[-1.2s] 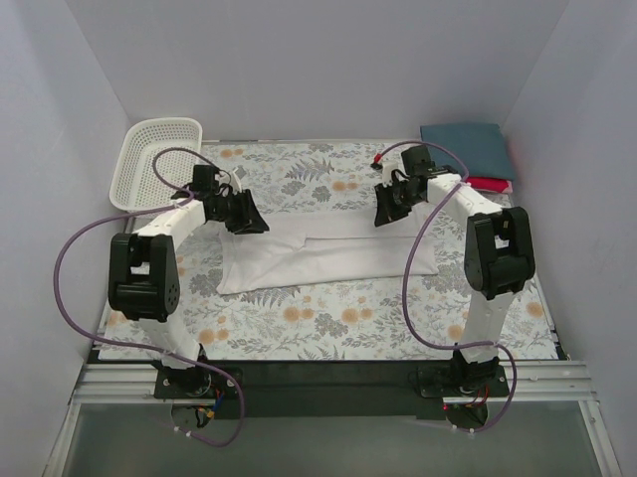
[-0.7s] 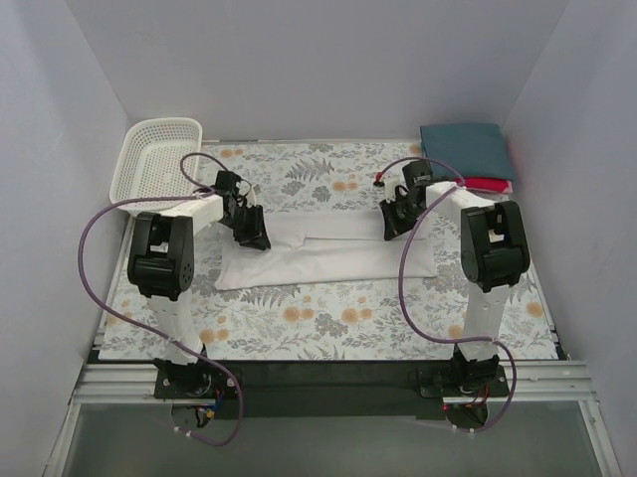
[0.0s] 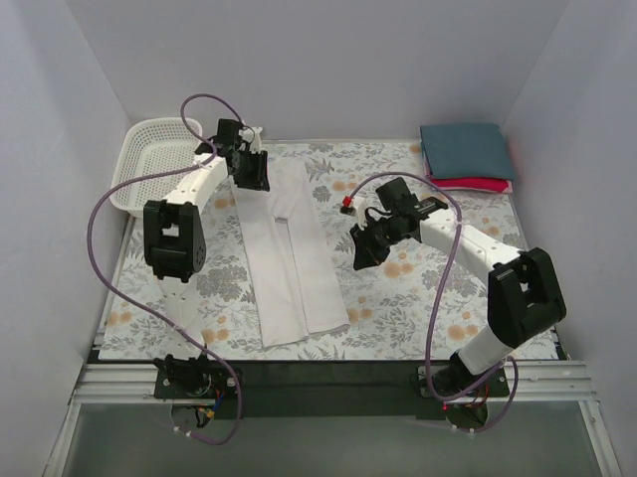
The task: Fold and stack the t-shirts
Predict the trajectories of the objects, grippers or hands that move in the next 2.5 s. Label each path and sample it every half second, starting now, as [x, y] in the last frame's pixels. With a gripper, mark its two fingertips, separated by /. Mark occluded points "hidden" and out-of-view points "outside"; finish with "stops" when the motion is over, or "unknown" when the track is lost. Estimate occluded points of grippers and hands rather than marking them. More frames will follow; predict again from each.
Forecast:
white t-shirt: [290, 252] [296, 252] [302, 252] [307, 247] [312, 242] [317, 236]
robot's left gripper: [261, 189]/[270, 190] [261, 211]/[268, 211] [277, 210]/[284, 210] [307, 202]/[315, 202] [281, 209]/[293, 211] [270, 243]/[281, 245]
robot's right gripper: [353, 268]/[353, 268] [343, 268]/[343, 268] [350, 259]/[350, 259] [363, 248]/[363, 248] [347, 229]/[347, 229] [346, 217]/[346, 217]

